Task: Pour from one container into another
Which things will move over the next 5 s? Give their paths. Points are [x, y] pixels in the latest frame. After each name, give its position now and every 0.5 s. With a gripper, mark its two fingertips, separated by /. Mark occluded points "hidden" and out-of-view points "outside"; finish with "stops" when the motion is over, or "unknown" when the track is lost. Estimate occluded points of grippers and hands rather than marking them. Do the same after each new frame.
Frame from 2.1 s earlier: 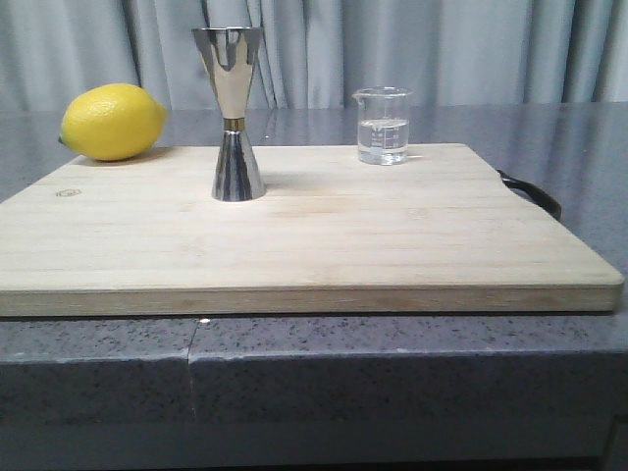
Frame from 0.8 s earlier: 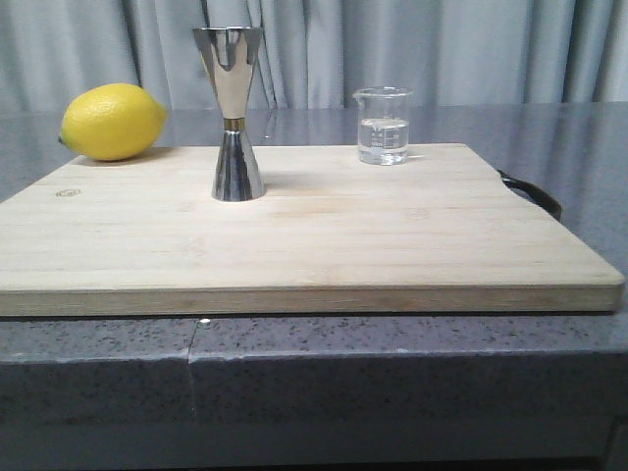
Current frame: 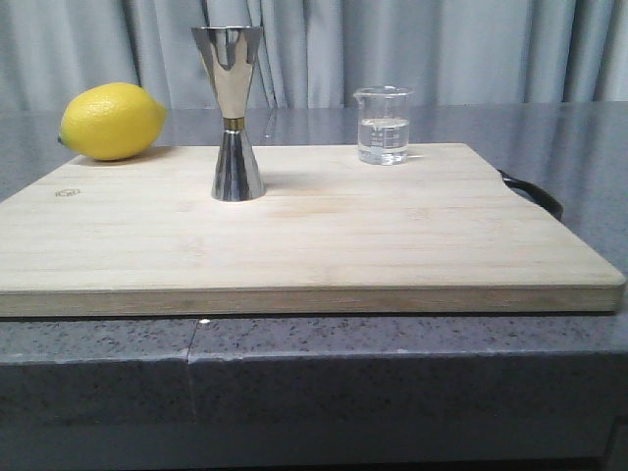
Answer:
steel double-cone jigger: [233, 114] [233, 114] [233, 114] [233, 114] [233, 114] [234, 113] [234, 97] [216, 23] [213, 8] stops
robot's left gripper: outside outside [101, 91]/[158, 87] [224, 123]/[285, 129] [231, 122]/[290, 126] [240, 137]/[285, 139] [253, 131]/[270, 131] outside outside stops
robot's right gripper: outside outside outside [626, 62]/outside [624, 55]/outside [624, 52]/outside [610, 37]/outside [448, 63]/[497, 58] [405, 108]/[467, 100] [379, 112]/[441, 103] [363, 113]/[424, 103]

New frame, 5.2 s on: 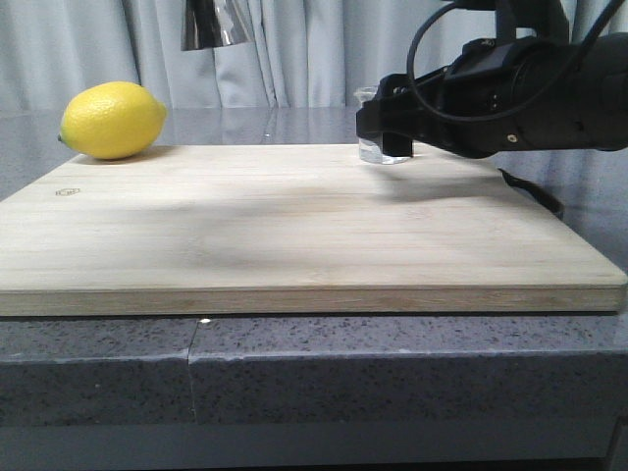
steel double-cone jigger: [214, 10] [214, 12] [214, 14] [214, 15] [213, 17] [227, 29] [245, 42] [249, 43] stops
robot's left gripper: outside outside outside outside outside [235, 27]/[252, 22] [263, 24]/[281, 21] [265, 24]/[282, 21] [265, 26]/[282, 23] stops
robot's right gripper: [360, 123]/[419, 113] [340, 118]/[397, 108] [346, 120]/[390, 112] [350, 119]/[386, 112] outside outside outside outside outside outside outside

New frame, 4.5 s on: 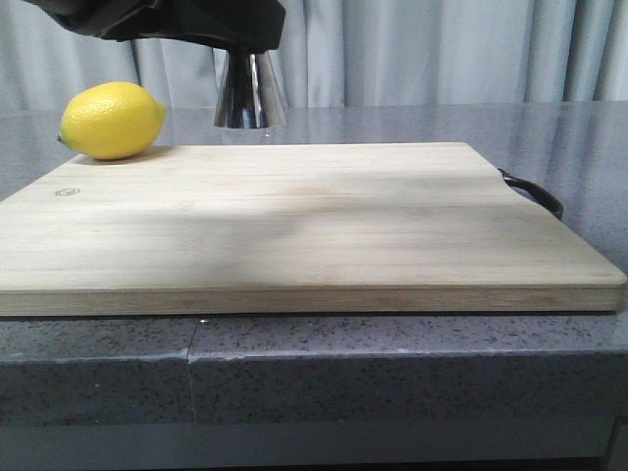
steel double-cone jigger: [248, 46] [248, 47] [248, 47] [248, 48] [248, 49] [248, 49] [248, 50] [248, 50] [248, 51] [247, 52] [257, 75]
small clear glass beaker: hidden hidden hidden hidden hidden hidden hidden hidden hidden [407, 5] [392, 69]
robot's left gripper: [265, 29]/[283, 25] [265, 29]/[283, 26] [265, 30]/[283, 27] [265, 30]/[283, 27] [265, 30]/[283, 27] [265, 30]/[282, 27] [265, 32]/[283, 29] [265, 32]/[283, 29] [265, 32]/[283, 29] [266, 32]/[284, 30] [274, 58]/[291, 57]
robot's right gripper: outside outside outside outside outside outside outside outside outside outside [360, 65]/[393, 55]

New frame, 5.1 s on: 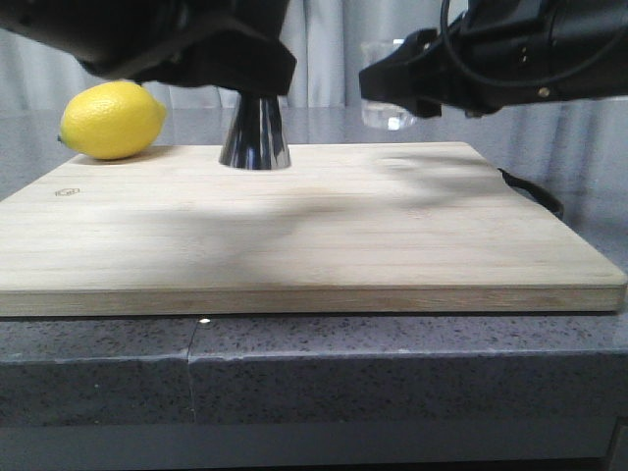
steel double-cone jigger: [259, 80] [262, 82] [262, 82] [262, 78] [264, 47] [204, 57] [188, 103] [188, 114] stops
small clear glass beaker: [389, 84] [383, 124] [382, 132] stops
robot's left gripper: [279, 78]/[296, 77] [281, 77]/[298, 77] [281, 76]/[298, 76] [281, 72]/[298, 72] [282, 36]/[299, 35] [212, 54]/[228, 54] [206, 120]/[221, 122] [208, 129]/[223, 130] [207, 130]/[222, 131] [195, 145]/[237, 148] [167, 110]/[215, 113]
robot's right gripper: [353, 84]/[385, 74] [348, 128]/[378, 119] [345, 132]/[381, 121] [338, 120]/[385, 106] outside outside outside outside outside outside outside

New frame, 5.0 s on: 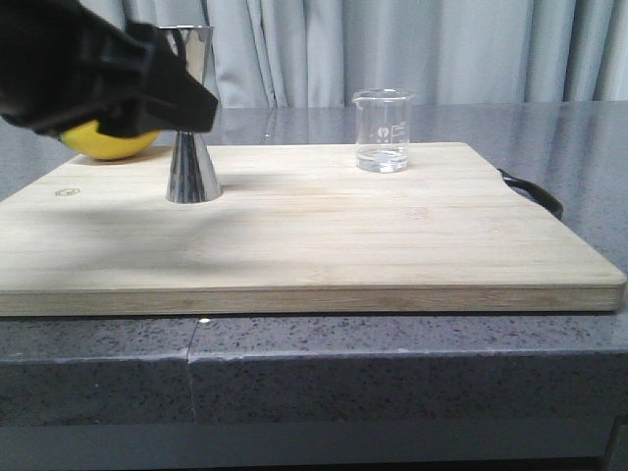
robot's left gripper: [167, 110]/[215, 113] outside outside outside outside outside outside outside stops

